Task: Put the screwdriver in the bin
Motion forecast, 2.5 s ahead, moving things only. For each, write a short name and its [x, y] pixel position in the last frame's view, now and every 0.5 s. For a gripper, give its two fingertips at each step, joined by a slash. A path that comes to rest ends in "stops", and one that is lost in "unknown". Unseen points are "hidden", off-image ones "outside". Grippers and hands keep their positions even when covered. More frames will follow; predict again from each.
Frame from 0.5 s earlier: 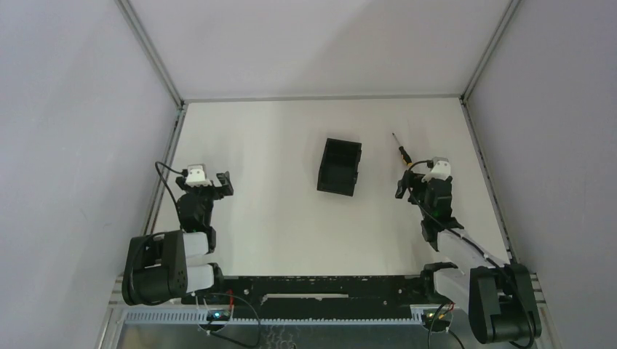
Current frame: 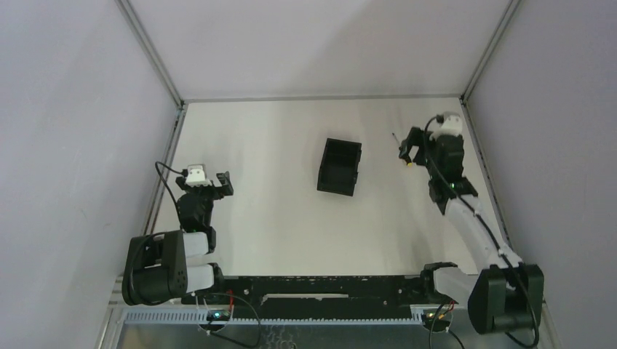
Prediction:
black and yellow screwdriver: [402, 150] [402, 150] [404, 150] [346, 154] [339, 167] [337, 170]
right gripper: [402, 157]/[417, 163] [394, 147]/[411, 147] [401, 155]/[408, 155] [344, 161]/[351, 161] [337, 168]/[343, 168] [332, 164]/[347, 164]

